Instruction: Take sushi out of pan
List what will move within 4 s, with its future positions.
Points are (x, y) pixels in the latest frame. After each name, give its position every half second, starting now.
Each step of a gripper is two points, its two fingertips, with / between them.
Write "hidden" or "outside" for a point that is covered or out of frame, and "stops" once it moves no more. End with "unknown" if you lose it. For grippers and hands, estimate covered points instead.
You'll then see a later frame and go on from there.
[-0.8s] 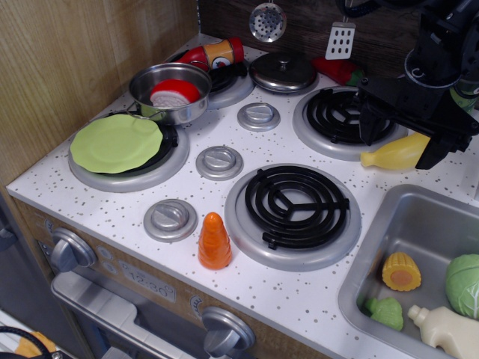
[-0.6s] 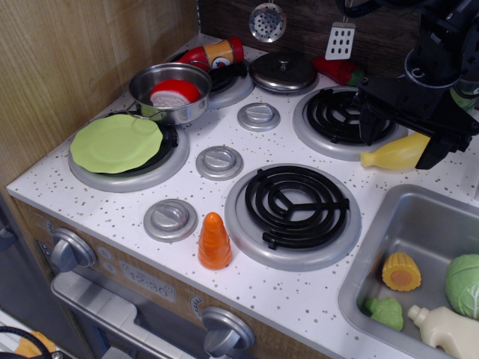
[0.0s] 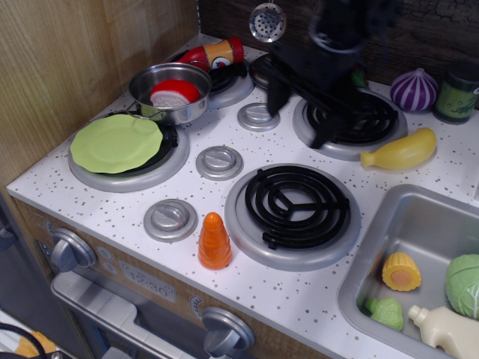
red and white sushi: (174, 95) (174, 95) (174, 95) (174, 95) (174, 95) (170, 94) (146, 97) (122, 105) (102, 133)
black gripper: (272, 114)/(317, 147) (184, 74)/(205, 112) (164, 57)/(173, 90) (156, 66)/(160, 96) (159, 79)/(165, 109) (157, 85)/(161, 110) (136, 92)/(138, 116) (117, 101)/(118, 123) (111, 113)/(113, 138)

